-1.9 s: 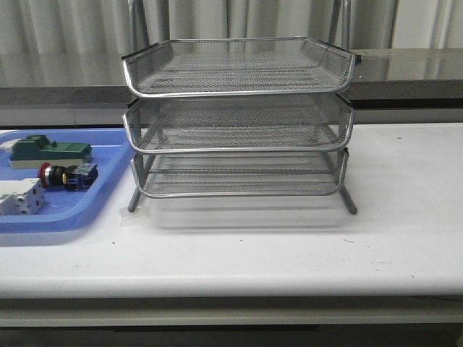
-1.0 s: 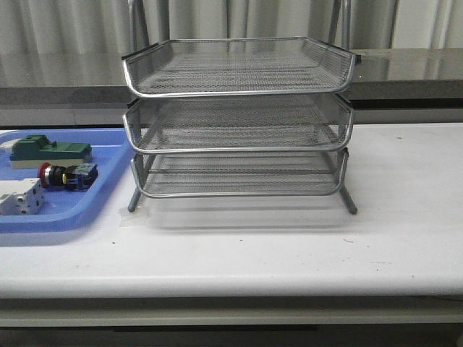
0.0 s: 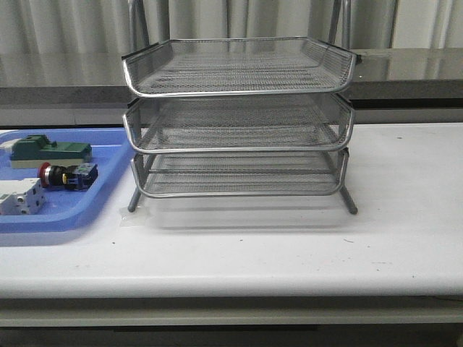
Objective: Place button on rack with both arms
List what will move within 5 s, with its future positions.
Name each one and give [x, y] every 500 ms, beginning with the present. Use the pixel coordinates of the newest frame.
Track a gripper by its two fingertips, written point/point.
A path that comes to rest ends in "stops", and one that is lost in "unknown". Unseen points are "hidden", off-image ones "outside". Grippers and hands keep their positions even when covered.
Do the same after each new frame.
silver mesh rack tray: [239, 124] [239, 124] [239, 124] [239, 124] [239, 124] [239, 124] [238, 125] [238, 135] [238, 155] stops
robot's right gripper: outside outside outside [408, 118]/[439, 150] [347, 132]/[368, 160] [317, 136]/[335, 162] [319, 148]/[326, 158] [324, 177]/[331, 188] [353, 204]/[361, 216] [341, 207]/[377, 249] [429, 221]/outside

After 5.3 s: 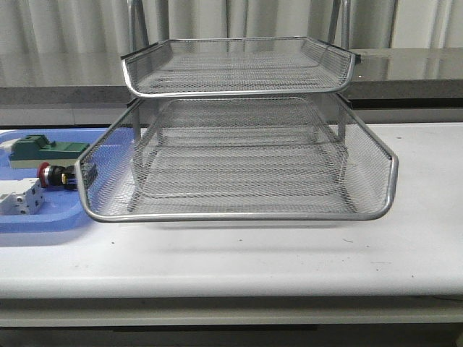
robot's left gripper: outside outside outside outside outside outside outside outside outside outside [23, 85]/[42, 106]

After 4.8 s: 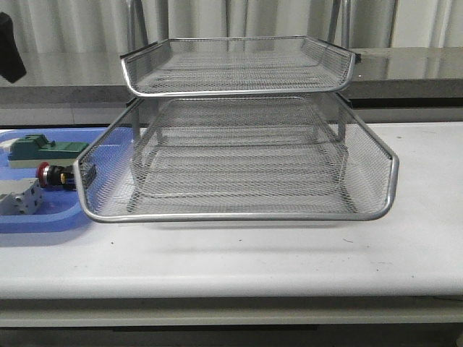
red-capped push button: [68, 176] [68, 176] [68, 176] [68, 176] [67, 176] [65, 172] [54, 100] [43, 28] [108, 52] [182, 104] [230, 152]
robot's left gripper: outside/[12, 76] [63, 124]/[73, 147] [69, 159]/[74, 184] [74, 170]/[78, 196] [75, 173]/[78, 191] [74, 173]/[76, 184] [70, 106]/[74, 114] [54, 25]/[60, 33] [96, 37]/[102, 44] [212, 117]/[220, 128] [246, 149]/[256, 164]

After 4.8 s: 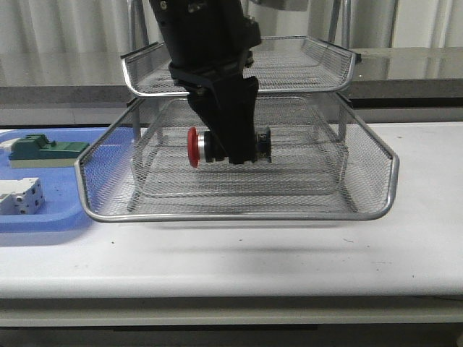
red-capped push button: [229, 146] [232, 161] stops
robot's left gripper: [246, 147]/[255, 160] [244, 145]/[259, 168] [242, 103]/[263, 121] outside outside outside outside outside outside stops

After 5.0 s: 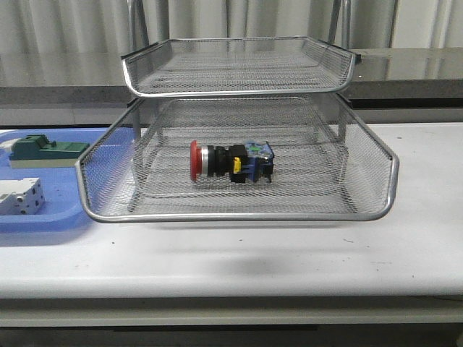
red-capped push button: [232, 161] [232, 161] [232, 161] [233, 163] [233, 165] [238, 132] [238, 122] stops
silver mesh rack tray: [237, 158] [237, 158] [237, 158] [238, 158] [239, 158] [238, 133] [238, 123] stops
robot's right gripper: outside [462, 230]/[462, 230] [322, 294]/[322, 294] [268, 281]/[268, 281] [260, 269]/[260, 269] [260, 185]/[260, 185] [270, 168]/[270, 168] [275, 158]/[275, 158] [357, 62]/[357, 62] outside outside

